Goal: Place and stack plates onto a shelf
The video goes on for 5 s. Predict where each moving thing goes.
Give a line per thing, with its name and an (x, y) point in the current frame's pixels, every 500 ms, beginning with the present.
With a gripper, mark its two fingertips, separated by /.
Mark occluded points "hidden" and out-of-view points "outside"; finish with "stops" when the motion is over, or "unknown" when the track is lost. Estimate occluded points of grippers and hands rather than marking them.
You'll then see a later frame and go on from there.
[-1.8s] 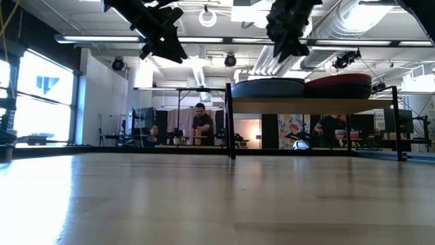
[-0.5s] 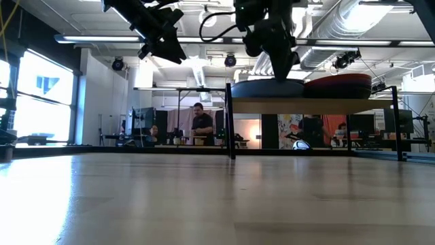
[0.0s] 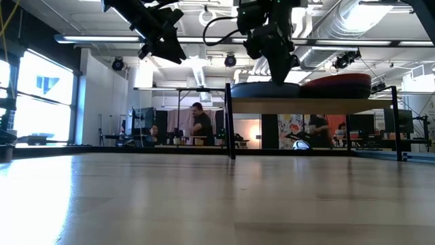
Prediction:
robot's left gripper: (181, 63)/(185, 60) (181, 64)/(184, 61) (167, 76)/(170, 74) (166, 77)/(168, 75) (166, 77)/(169, 74) (169, 73)/(173, 70) (171, 69)/(175, 64) stops
robot's right gripper: (276, 83)/(279, 86) (276, 65)/(280, 69) (287, 40)/(290, 47) (330, 4)/(332, 14) outside (403, 2)/(386, 13) outside/(429, 94) outside outside outside outside

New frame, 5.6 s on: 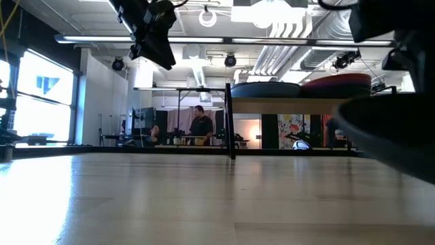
dark green plate: (420, 138) (366, 117) (311, 96) (267, 79) (264, 77) (258, 72) (241, 55) (237, 63) (234, 66) (228, 64) (224, 67)
robot's left gripper: (171, 69)/(174, 66) (170, 73)/(172, 70) (171, 91)/(175, 83) (172, 91)/(176, 84) (189, 76)/(193, 66) (196, 71)/(201, 61) (196, 71)/(201, 61) (197, 69)/(200, 63) (198, 70)/(198, 70) (197, 71)/(197, 71) (195, 71)/(195, 71)
robot's right gripper: (431, 112)/(431, 112) (374, 89)/(374, 89) (339, 90)/(339, 90) (311, 72)/(311, 72) (306, 72)/(306, 72) (301, 70)/(301, 70) (288, 62)/(288, 62) (287, 62)/(287, 62) (284, 57)/(284, 57) (273, 49)/(282, 58) (262, 54)/(272, 63)

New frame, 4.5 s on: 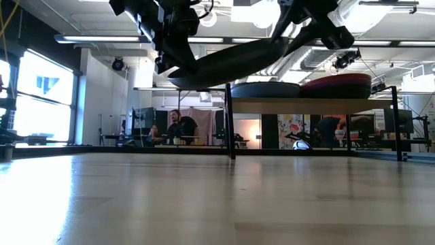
dark green plate: (228, 64) (224, 67) (223, 67) (225, 65) (230, 56) (239, 64) (254, 67) (262, 74) (263, 81) stops
robot's left gripper: (197, 71)/(197, 71) (195, 71)/(195, 71) (195, 69)/(195, 69) (198, 66)/(199, 65) (204, 58)/(207, 52) (202, 58)/(205, 51) (203, 54)/(206, 48) (202, 55)/(206, 49) (201, 56)/(205, 50) stops
robot's right gripper: (273, 49)/(282, 58) (262, 54)/(272, 63) (253, 55)/(262, 63) (256, 60)/(257, 61) (260, 67)/(260, 67) (264, 72)/(264, 72) (279, 72)/(279, 72) (285, 81)/(285, 81) (287, 86)/(287, 86) stops

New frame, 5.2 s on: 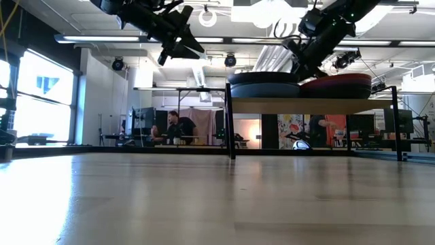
robot's left gripper: (200, 58)/(203, 53) (199, 58)/(203, 53) (199, 58)/(203, 53) (199, 58)/(203, 53) (199, 58)/(203, 53) (199, 58)/(203, 53) (199, 58)/(203, 53) (199, 58)/(203, 53) (199, 38)/(202, 31) outside outside
robot's right gripper: (285, 85)/(285, 85) (287, 86)/(287, 86) (288, 88)/(288, 88) (289, 88)/(289, 88) (286, 85)/(291, 89) (286, 78)/(292, 82) (286, 75)/(292, 80) (287, 76)/(292, 81) (291, 30)/(294, 36) (322, 6)/(323, 14) (322, 6)/(320, 16)

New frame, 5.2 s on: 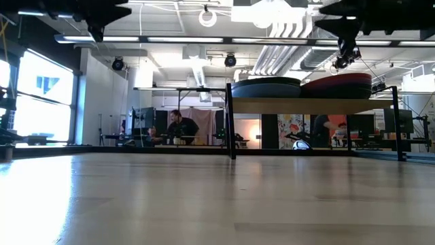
robot's left gripper: (133, 10)/(130, 1) (127, 46)/(123, 38) (122, 65)/(116, 58) (124, 67)/(120, 60) (123, 78)/(120, 72) (122, 82)/(119, 77) (121, 69)/(118, 62) (118, 53)/(114, 46) (116, 47)/(111, 39) stops
robot's right gripper: (319, 11)/(315, 21) (323, 16)/(317, 26) (325, 35)/(319, 45) (329, 52)/(323, 62) (322, 86)/(320, 92) (324, 92)/(322, 98) (329, 66)/(327, 73) (336, 46)/(332, 54) (336, 49)/(332, 57) stops

